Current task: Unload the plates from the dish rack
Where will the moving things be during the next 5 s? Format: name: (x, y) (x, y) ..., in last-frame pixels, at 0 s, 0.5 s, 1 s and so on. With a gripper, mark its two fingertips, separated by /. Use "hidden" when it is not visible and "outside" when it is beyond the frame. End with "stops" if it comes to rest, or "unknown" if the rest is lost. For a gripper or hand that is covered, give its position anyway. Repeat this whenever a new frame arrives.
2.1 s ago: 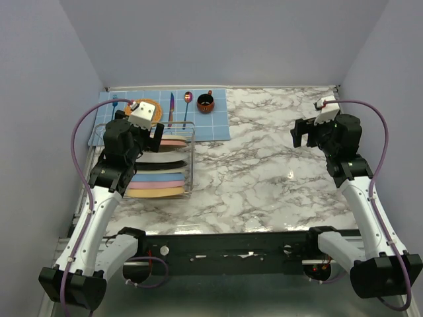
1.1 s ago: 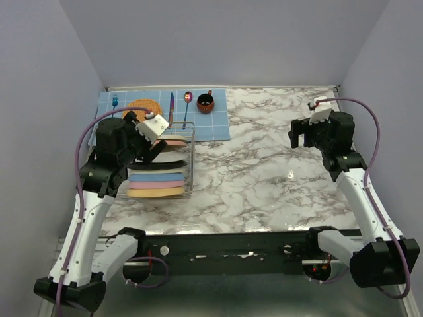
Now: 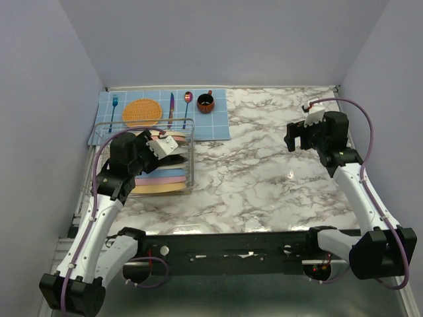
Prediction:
robot's left gripper: (145, 140)/(156, 154) (145, 141)/(155, 156) (147, 138)/(156, 151) (149, 142)/(155, 150) (151, 144)/(153, 148) (152, 147)/(152, 147) (152, 146)/(152, 146) (149, 143)/(153, 149) (146, 136)/(156, 148) (153, 137)/(157, 144) (155, 136)/(157, 140)
robot's right gripper: (286, 138)/(307, 130) (285, 139)/(306, 132) (285, 139)/(306, 132) (284, 141)/(305, 134) (284, 141)/(305, 134) (284, 141)/(304, 134) (284, 142)/(304, 135) (284, 144)/(304, 136) stops

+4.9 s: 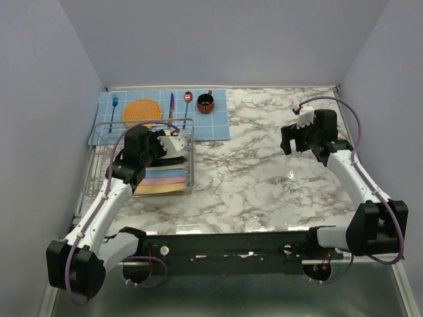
robot's left gripper: (155, 136)/(158, 142) (155, 135)/(156, 137) (152, 140)/(153, 143) (150, 141)/(151, 143) (147, 140)/(148, 142) (143, 147)/(144, 149) (141, 151)/(143, 152) (140, 147)/(142, 149) (138, 147)/(139, 149) (136, 143)/(138, 145) (135, 141)/(137, 142)

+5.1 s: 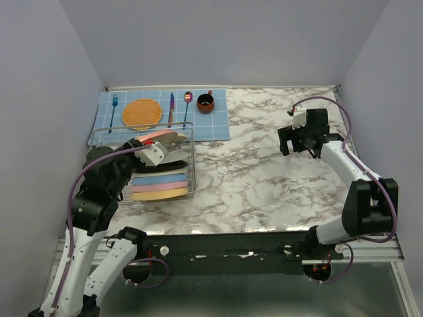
pink and cream plate with twig motif: (154, 140) (148, 137) (150, 141) (152, 145) (154, 149) (156, 153) (151, 157) stops
robot's left gripper: (135, 139)/(136, 141) (133, 136)/(134, 137) (138, 140)/(139, 141) (144, 146)/(145, 147) (152, 154)/(153, 155) (154, 158)/(154, 159) (152, 163)/(152, 165) stops
robot's right gripper: (281, 149)/(300, 142) (281, 149)/(300, 142) (278, 149)/(297, 141) (252, 147)/(265, 129) (241, 132)/(248, 110) (226, 135)/(229, 111) (204, 146)/(205, 121) (186, 163)/(187, 138) (175, 160)/(176, 135) (169, 167)/(169, 146) (165, 165)/(165, 152)

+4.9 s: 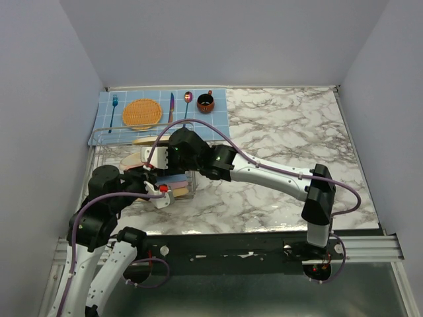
pink and cream plate with twig motif: (149, 158) (148, 159) (146, 160) (150, 158) (159, 151) (163, 144) (185, 126) (224, 95) (259, 107) (271, 126) (279, 126)
robot's left gripper: (153, 166)/(153, 167) (152, 165)/(153, 166) (151, 166)/(151, 167) (146, 162)/(149, 170) (142, 162)/(147, 171) (141, 155)/(148, 166) (137, 148)/(148, 161) (136, 137)/(154, 158) (140, 135)/(157, 155) (138, 129)/(157, 148) (138, 132)/(158, 150)
robot's right gripper: (166, 165)/(166, 151) (164, 164)/(164, 156) (164, 163)/(163, 156) (167, 158)/(167, 153) (171, 150)/(171, 147) (168, 145)/(168, 142) (178, 134)/(178, 131) (236, 91)/(238, 89) (274, 104)/(276, 103) (286, 123)/(288, 123) (295, 123)/(297, 123)

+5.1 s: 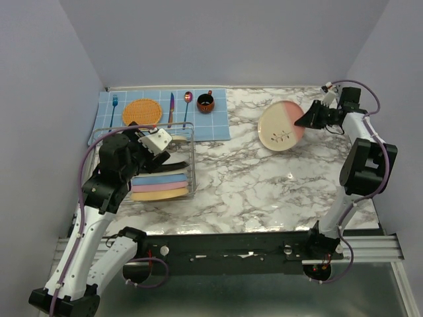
pink and cream plate with twig motif: (281, 125) (285, 118) (287, 114) (286, 115) (285, 115) (283, 117) (282, 120) (282, 121) (282, 123) stops
robot's left gripper: (138, 132)/(158, 150) (139, 132)/(158, 150) (140, 134)/(158, 152) (140, 135)/(158, 154) (140, 136)/(158, 155) (138, 138)/(157, 157) (138, 139)/(156, 158) (138, 140)/(157, 159) (137, 141)/(156, 160) (137, 143)/(155, 162) (137, 145)/(155, 164)
robot's right gripper: (296, 123)/(297, 124) (299, 115)/(300, 115) (301, 112)/(302, 113) (300, 113)/(301, 114) (297, 115)/(298, 116) (296, 117)/(297, 118) (295, 120)/(296, 121) (295, 122)/(295, 123) (295, 123)/(297, 127) (295, 125)/(299, 129) (300, 126)/(305, 131)

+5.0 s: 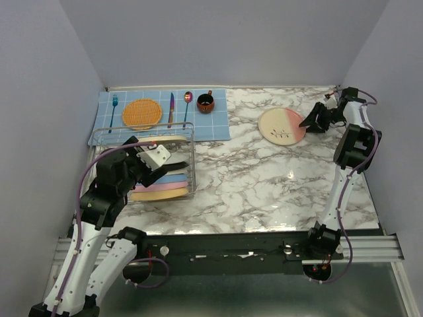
cream plate: (159, 141) (159, 141) (159, 141) (159, 141) (159, 141) (159, 141) (159, 141) (159, 141) (159, 141) (165, 131) (171, 124)
robot's left gripper: (137, 145)/(155, 164) (142, 138)/(159, 158) (150, 123)/(159, 146) (154, 128)/(159, 151) (157, 128)/(162, 148) (159, 135)/(160, 142) (160, 136)/(160, 140) (158, 138)/(159, 141) (154, 139)/(155, 142) (154, 130)/(155, 134) (165, 121)/(167, 125)
robot's right gripper: (300, 126)/(305, 131) (304, 122)/(312, 126) (302, 129)/(310, 131) (302, 131)/(310, 133) (303, 132)/(311, 133) (303, 133)/(311, 134) (303, 134)/(311, 135) (302, 135)/(310, 136) (302, 134)/(309, 136) (303, 131)/(311, 132) (286, 123)/(293, 122)

